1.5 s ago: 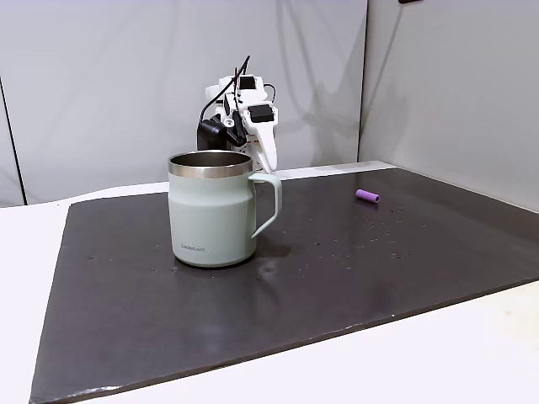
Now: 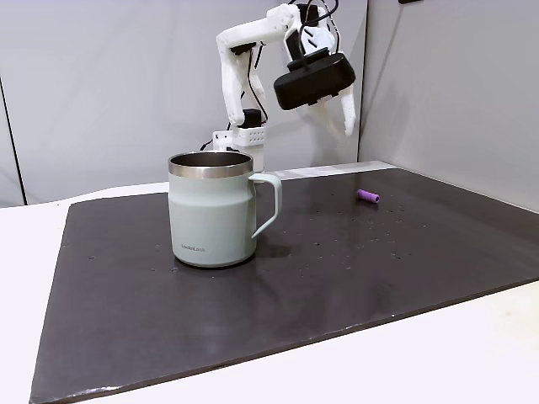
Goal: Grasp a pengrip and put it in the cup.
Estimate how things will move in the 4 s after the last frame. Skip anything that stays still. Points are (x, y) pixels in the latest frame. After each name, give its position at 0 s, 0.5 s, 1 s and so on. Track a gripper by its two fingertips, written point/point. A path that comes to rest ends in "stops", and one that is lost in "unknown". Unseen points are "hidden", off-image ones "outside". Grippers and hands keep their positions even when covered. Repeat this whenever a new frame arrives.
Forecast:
purple pen grip: (367, 196) (367, 196) (367, 196) (369, 196) (368, 187) (359, 163) (296, 114) (234, 87) (217, 96)
white robot gripper: (335, 137)/(349, 135) (356, 153)/(387, 148) (358, 175)/(385, 175) (359, 192)/(382, 193) (360, 190)/(378, 190) (352, 167)/(366, 166) (289, 119)/(305, 117) (227, 93)/(236, 85) (209, 102)/(219, 93)

